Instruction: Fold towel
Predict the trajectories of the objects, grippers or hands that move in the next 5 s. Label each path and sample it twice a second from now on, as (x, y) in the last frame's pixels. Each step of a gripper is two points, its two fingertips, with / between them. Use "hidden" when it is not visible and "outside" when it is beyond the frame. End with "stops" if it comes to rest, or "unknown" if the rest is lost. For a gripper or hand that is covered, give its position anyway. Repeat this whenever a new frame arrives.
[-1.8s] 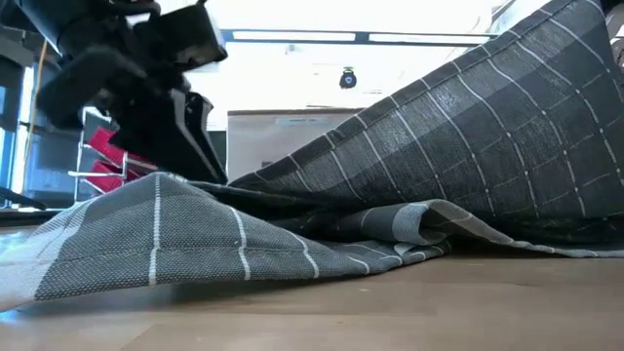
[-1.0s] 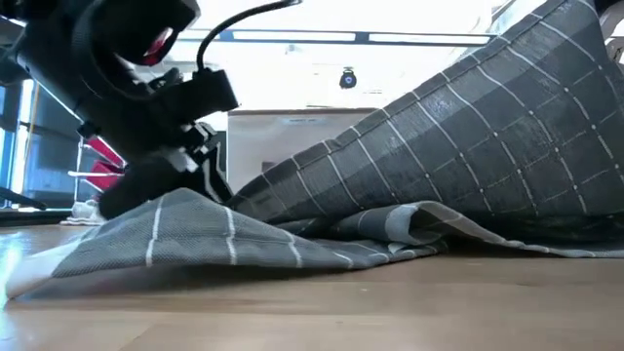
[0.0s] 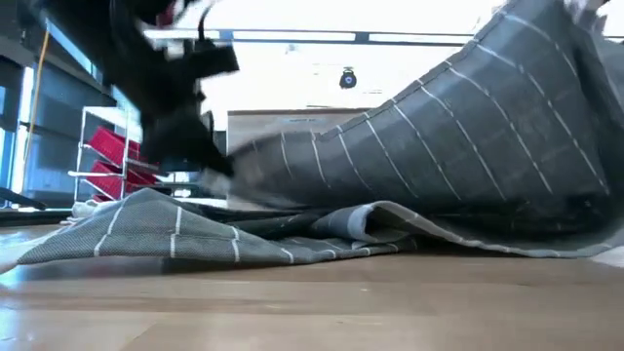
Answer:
gray checked towel: (400, 171) (361, 150) (323, 130) (315, 107) (324, 113) (300, 144) (240, 182) (206, 203) (210, 200) stops
right gripper: outside outside outside outside outside outside outside outside (279, 27)/(308, 28) (273, 75)/(303, 75) (282, 75)/(297, 75)

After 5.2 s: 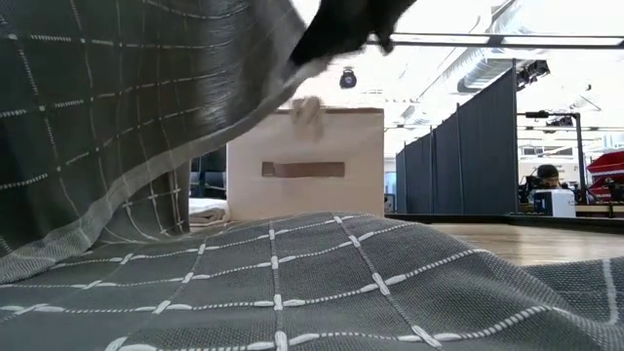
gray checked towel: (210, 195) (294, 165) (378, 135) (413, 121) (367, 142) (344, 175) (374, 200) (378, 205) (376, 205) (370, 202) (363, 212)
left gripper: outside outside outside outside outside outside outside outside (254, 29)/(258, 24) (212, 18)/(217, 13) (172, 5)/(179, 2)

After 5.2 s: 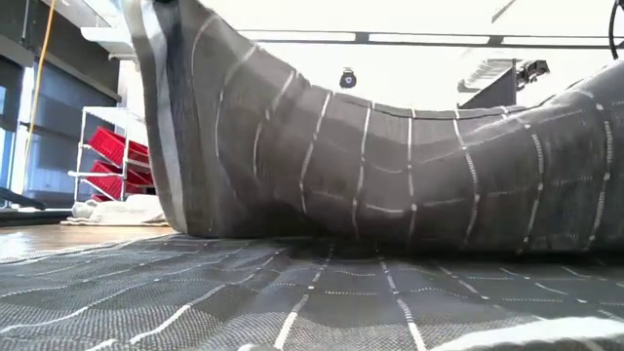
gray checked towel: (361, 219) (356, 210) (341, 229) (322, 278) (322, 280) (322, 282) (323, 280) (326, 276) (327, 274) (327, 273) (331, 271)
left gripper: (164, 2)/(172, 0) (154, 27)/(164, 23) (99, 73)/(111, 68) (63, 210)/(156, 200) (132, 209)/(189, 202) (201, 209)/(222, 204) (211, 214)/(219, 210) (181, 223)/(193, 219) (105, 226)/(130, 220) (18, 229)/(58, 219) (68, 198)/(100, 190)
right gripper: outside outside outside outside outside outside outside (558, 224)/(551, 221) (547, 210)/(541, 206) (533, 193)/(528, 186) (543, 172)/(537, 167)

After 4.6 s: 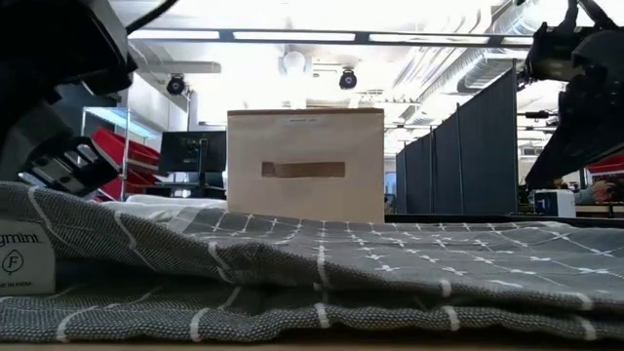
gray checked towel: (327, 273) (332, 270) (338, 267) (341, 265) (341, 265) (341, 265) (341, 265) (331, 261) (336, 261) (340, 254) (362, 231)
left gripper: (0, 229)/(44, 219) (84, 191)/(114, 183) (169, 152)/(183, 146) (226, 138)/(231, 133) (235, 171)/(241, 168) (236, 200)/(244, 198) (238, 200)/(247, 197) (237, 201)/(248, 197) (242, 204)/(250, 201) (237, 219)/(245, 217) (234, 208)/(241, 206)
right gripper: (530, 189)/(526, 182) (546, 168)/(540, 163) (562, 147)/(555, 143) (551, 142)/(544, 139) (516, 167)/(510, 165) (518, 201)/(509, 199) (544, 230)/(531, 227) (542, 230)/(531, 228) (528, 229)/(519, 227) (527, 228)/(519, 226) (503, 187)/(496, 185)

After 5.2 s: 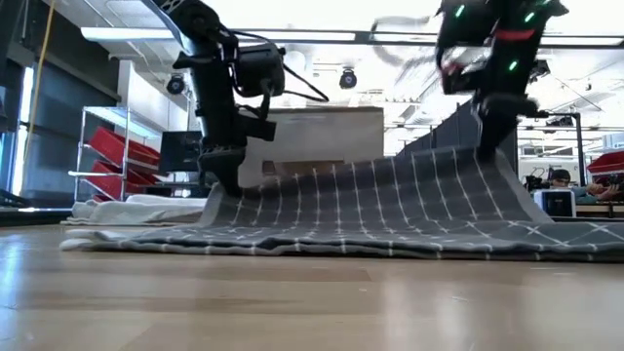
gray checked towel: (375, 216) (382, 202) (369, 206) (366, 214) (364, 216) (360, 221) (356, 226) (331, 249) (335, 249) (338, 249) (341, 249)
left gripper: (233, 197)/(240, 195) (205, 189)/(212, 186) (183, 172)/(190, 169) (187, 156)/(194, 153) (196, 150)/(206, 147) (174, 153)/(191, 149) (152, 156)/(175, 151) (188, 180)/(204, 182) (198, 163)/(211, 162) (207, 146)/(218, 143) (216, 129)/(225, 123)
right gripper: (487, 161)/(481, 158) (528, 128)/(521, 124) (593, 133)/(588, 130) (622, 148)/(622, 146) (622, 151)/(622, 148) outside outside outside outside outside outside

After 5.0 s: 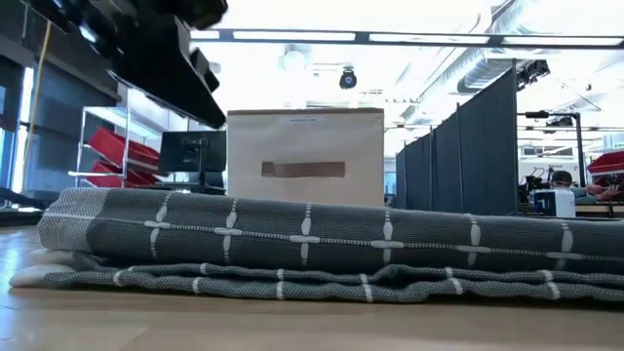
gray checked towel: (341, 249) (344, 249) (346, 249) (429, 248) (452, 234) (451, 212) (423, 224) (419, 242) (419, 242) (389, 250) (385, 257)
left gripper: (216, 129)/(225, 123) (155, 185)/(174, 178) (93, 242)/(122, 234) (171, 253)/(180, 246) (213, 254)/(220, 247) (226, 250)/(233, 244) (205, 248)/(214, 241) (187, 235)/(196, 226) (253, 192)/(259, 185) (231, 216)/(242, 208) (313, 138)/(320, 125)
right gripper: outside outside outside outside outside (363, 105)/(379, 118) (310, 72)/(343, 98) (364, 39)/(389, 93) (485, 141)/(490, 171) (510, 213)/(519, 231) (524, 178)/(530, 191)

